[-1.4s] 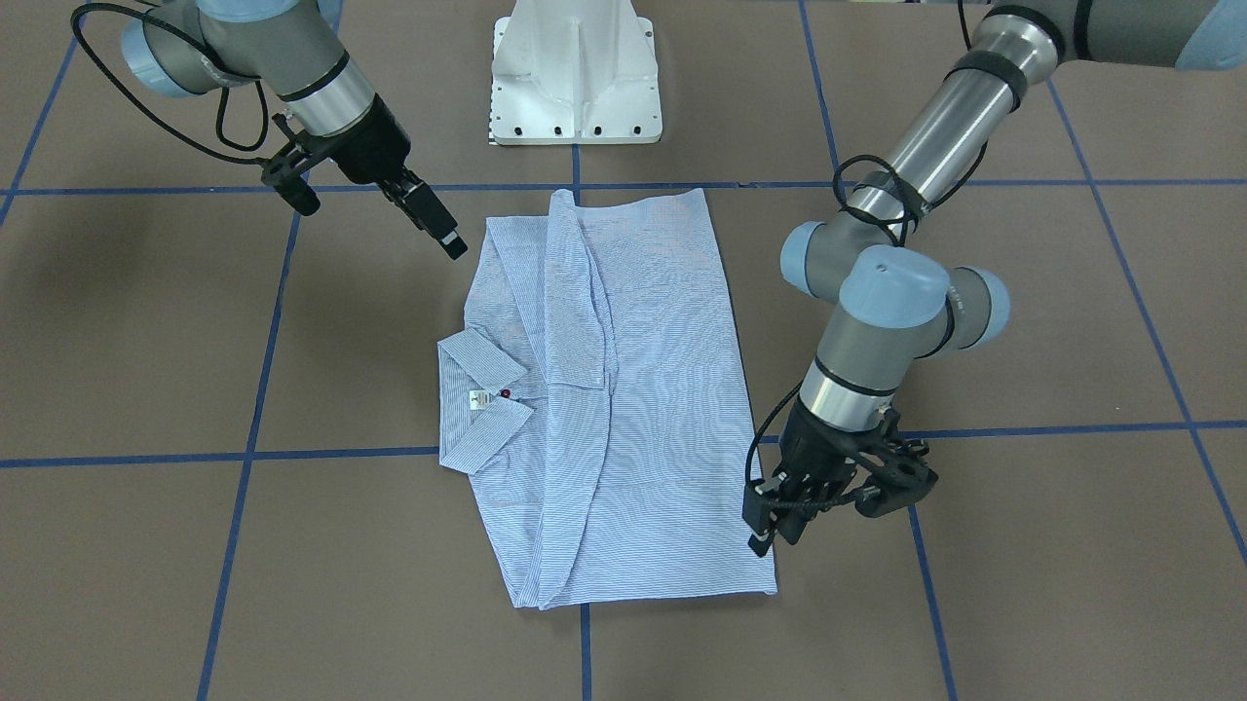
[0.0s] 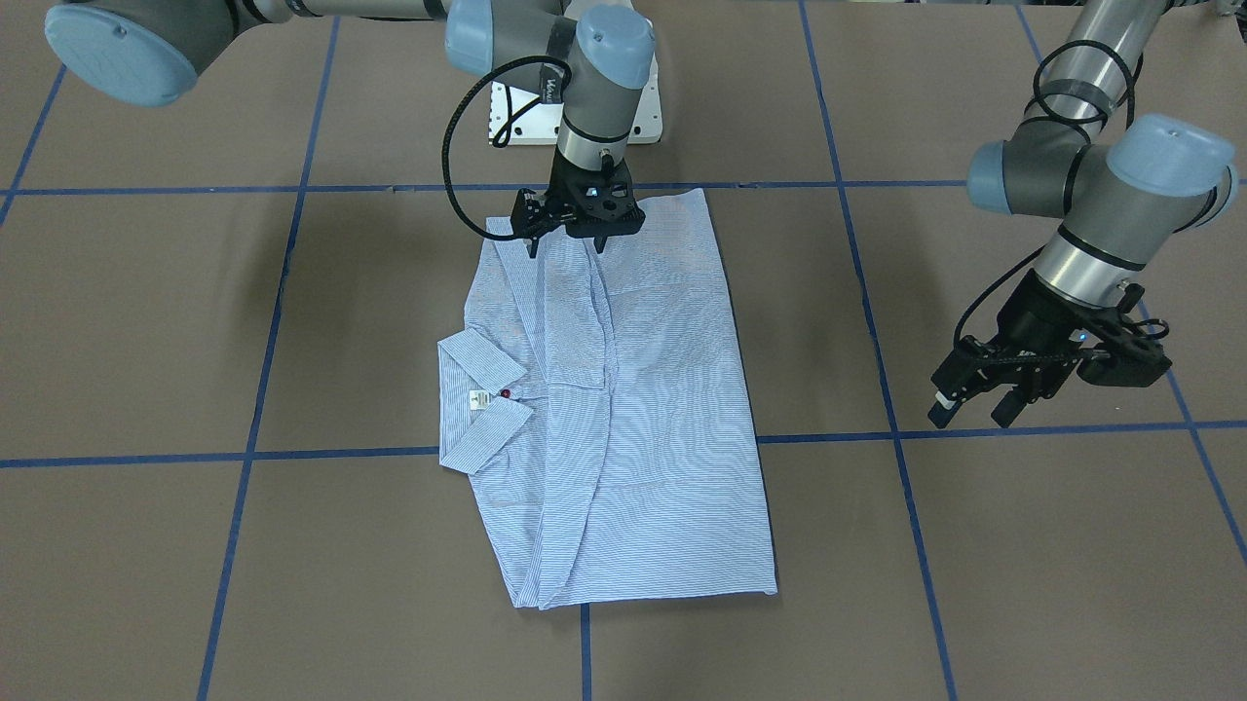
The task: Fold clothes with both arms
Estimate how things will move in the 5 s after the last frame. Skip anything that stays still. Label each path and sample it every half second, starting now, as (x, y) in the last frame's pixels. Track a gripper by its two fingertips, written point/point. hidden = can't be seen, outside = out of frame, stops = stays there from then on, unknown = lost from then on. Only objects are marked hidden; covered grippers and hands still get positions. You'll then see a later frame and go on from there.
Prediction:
robot's left gripper: (995, 425)/(936, 424) (996, 422)/(937, 421) (997, 420)/(938, 420) (996, 419)/(938, 418) (993, 416)/(934, 415) (991, 414)/(932, 411) (982, 405)/(925, 403) stops
robot's right gripper: (594, 250)/(533, 255) (588, 241)/(531, 247) (584, 243)/(527, 249) (547, 246)/(489, 252) (472, 225)/(409, 228) (467, 219)/(401, 219) (505, 223)/(443, 205) (520, 230)/(485, 200) (511, 231)/(486, 201) (513, 240)/(489, 211) (516, 245)/(497, 222)

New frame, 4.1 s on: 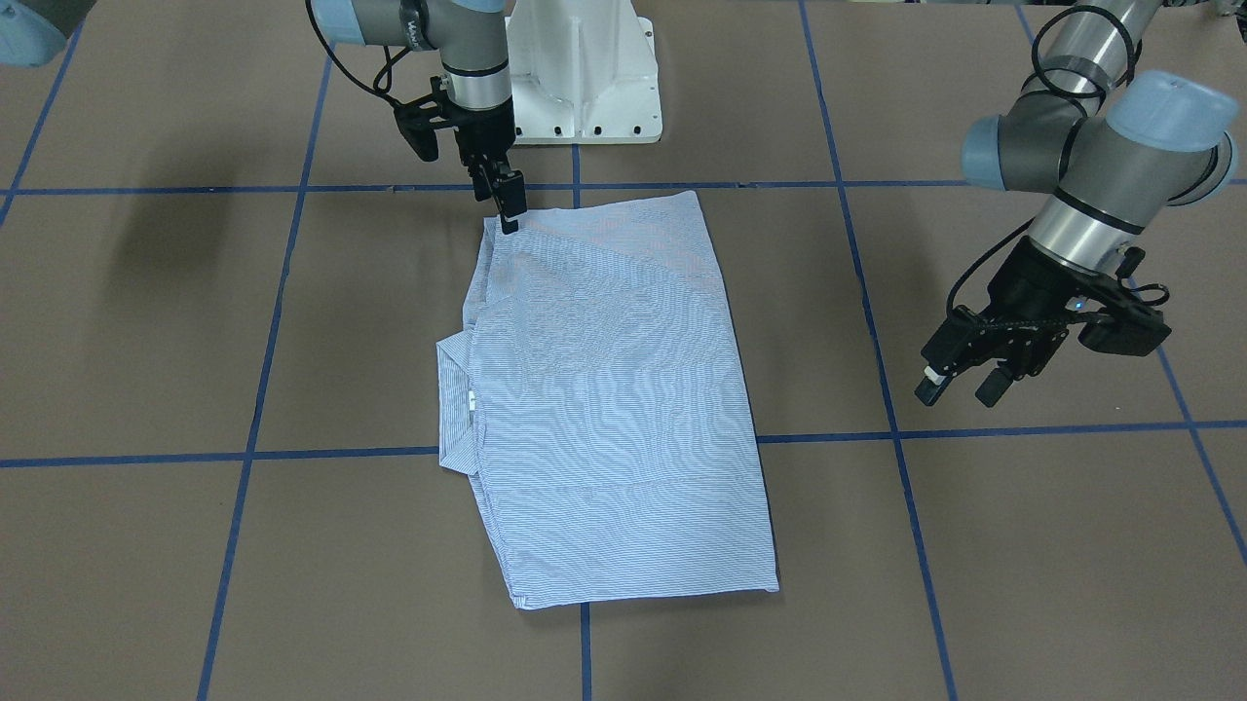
robot's left gripper: (980, 404)/(924, 402) (981, 404)/(924, 402) (980, 403)/(923, 400) (979, 402)/(923, 400) (928, 371)/(881, 372) (779, 278)/(742, 284) (738, 220)/(712, 235) (697, 185)/(676, 201) (678, 174)/(659, 187) stops
robot's right gripper: (510, 233)/(485, 203) (515, 243)/(492, 214) (514, 244)/(500, 227) (508, 234)/(507, 232) (498, 220)/(497, 219) stops

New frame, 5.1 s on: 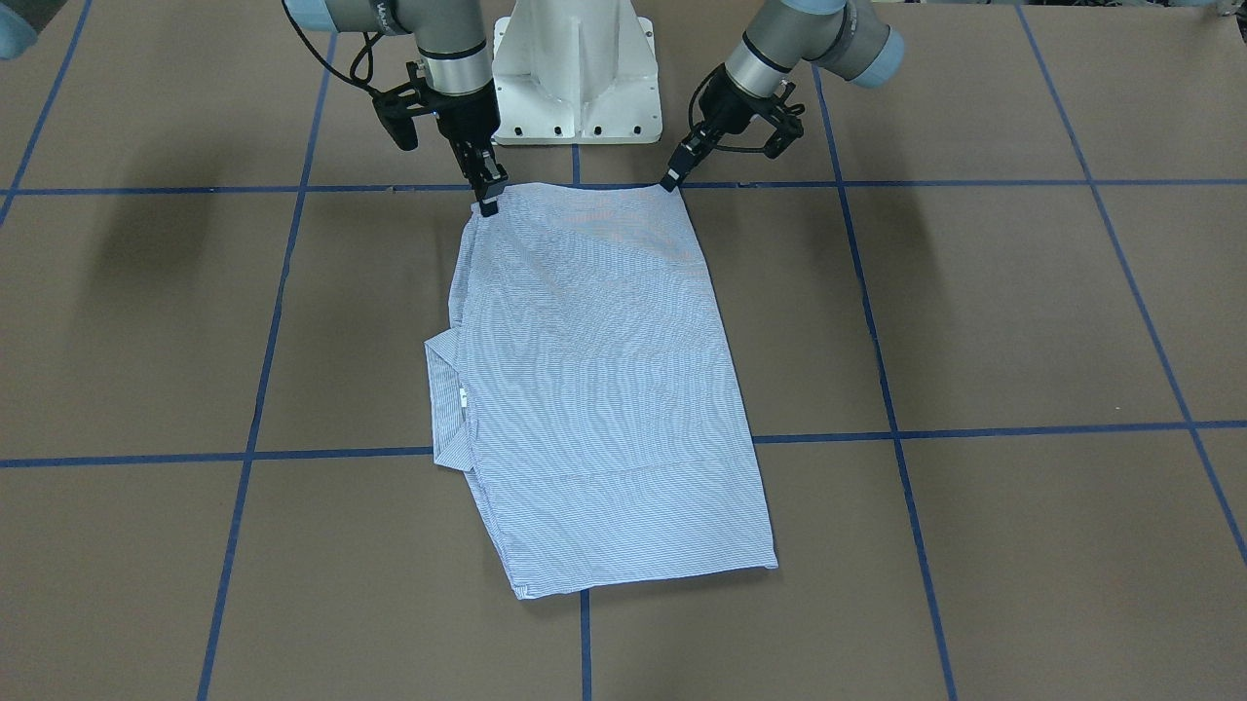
light blue striped shirt: (600, 388) (598, 380) (594, 363) (589, 341) (578, 293) (573, 293) (570, 310) (573, 329) (581, 349) (584, 367) (584, 378)
robot's left gripper: (672, 182)/(662, 190) (666, 187)/(666, 187) (662, 168)/(661, 168) (673, 122)/(673, 122) (673, 74)/(673, 74) (673, 70)/(672, 70) (675, 129)/(675, 129) (689, 224)/(689, 224) (705, 308)/(705, 308) (725, 384)/(725, 384) (740, 429)/(736, 432)
robot's right gripper: (490, 216)/(489, 214) (489, 216)/(488, 215) (487, 209)/(486, 208) (469, 166)/(468, 164) (450, 123)/(449, 122) (449, 104)/(448, 102) (454, 176)/(453, 175) (470, 278)/(469, 277) (495, 371)/(494, 369) (507, 436)/(506, 434) (516, 485)/(507, 473)

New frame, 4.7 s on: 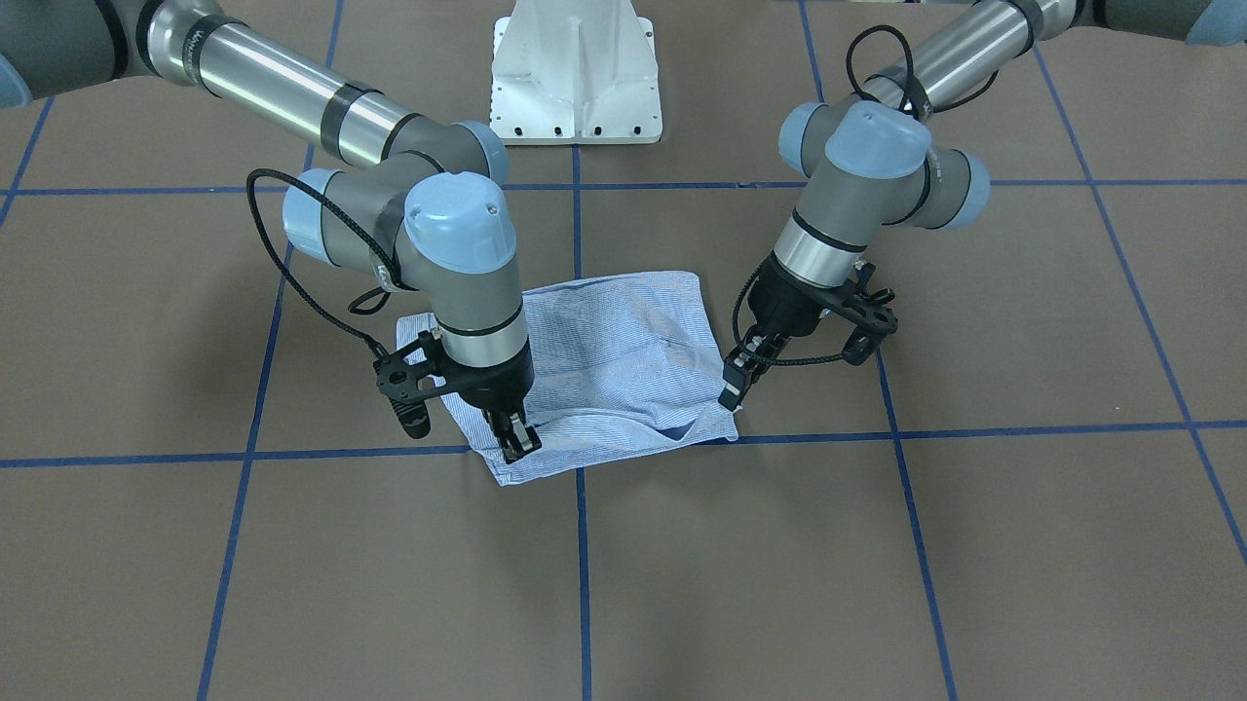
robot's left gripper: (727, 406)/(727, 406) (762, 433)/(741, 446) (835, 433)/(785, 446) (1000, 413)/(933, 400) (1210, 408)/(1127, 380) outside/(1237, 361) outside outside outside outside outside
robot's right gripper: (513, 458)/(512, 456) (510, 509)/(490, 479) (393, 571)/(343, 516) (125, 582)/(50, 554) outside outside outside outside outside outside outside

